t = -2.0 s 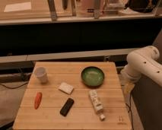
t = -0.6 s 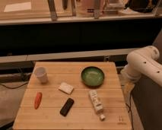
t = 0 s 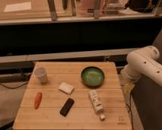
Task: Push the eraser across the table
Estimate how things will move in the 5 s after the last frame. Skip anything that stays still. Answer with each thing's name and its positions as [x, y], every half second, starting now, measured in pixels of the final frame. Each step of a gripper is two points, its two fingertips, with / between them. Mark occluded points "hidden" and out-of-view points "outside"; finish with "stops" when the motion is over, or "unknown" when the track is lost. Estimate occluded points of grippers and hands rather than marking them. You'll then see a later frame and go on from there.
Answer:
robot's right gripper: [124, 94]/[120, 75] [120, 95]/[114, 76] [115, 97]/[109, 78] [106, 100]/[99, 81] [100, 105]/[91, 87] [97, 108]/[87, 91] [95, 110]/[85, 93] [94, 111]/[84, 95] [92, 109]/[85, 99] [89, 105]/[88, 104] [88, 105]/[87, 104]

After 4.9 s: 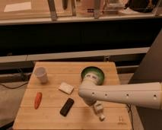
black rectangular eraser: [67, 107] [67, 107] [67, 107] [67, 107] [67, 107] [67, 107] [67, 107] [65, 108] [64, 108] stops
robot's right gripper: [88, 105]/[87, 104] [88, 106]/[87, 105] [87, 106]/[86, 105] [84, 106]/[83, 105] [82, 105]/[81, 104] [79, 105]/[79, 104] [74, 104]/[73, 103] [69, 104]/[68, 103] [66, 103]/[65, 103] [63, 102]/[62, 102] [62, 102]/[61, 101]

